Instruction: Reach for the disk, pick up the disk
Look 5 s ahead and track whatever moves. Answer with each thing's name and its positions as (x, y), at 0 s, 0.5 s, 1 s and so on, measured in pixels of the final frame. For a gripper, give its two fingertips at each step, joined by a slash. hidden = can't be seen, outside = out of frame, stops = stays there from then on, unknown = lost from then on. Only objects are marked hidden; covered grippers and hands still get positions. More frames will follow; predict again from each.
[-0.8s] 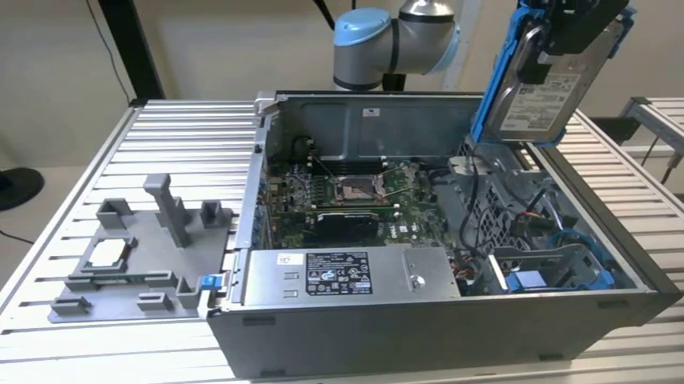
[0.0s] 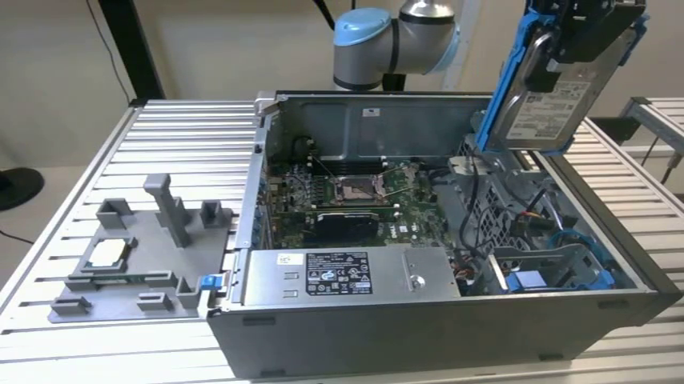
hard disk in blue caddy: (555, 83) (563, 92) (570, 102) (576, 113) (583, 125) (589, 137) (592, 148) (596, 159) (600, 170) (603, 181) (605, 185)
gripper: (545, 85)/(545, 85) (551, 92)/(551, 92) (560, 101)/(560, 101) (570, 113)/(570, 113) (579, 126)/(579, 126) (584, 139)/(584, 139) (588, 154)/(588, 154) (594, 165)/(594, 165) (603, 177)/(603, 177) (610, 186)/(610, 186) (611, 187)/(611, 187)

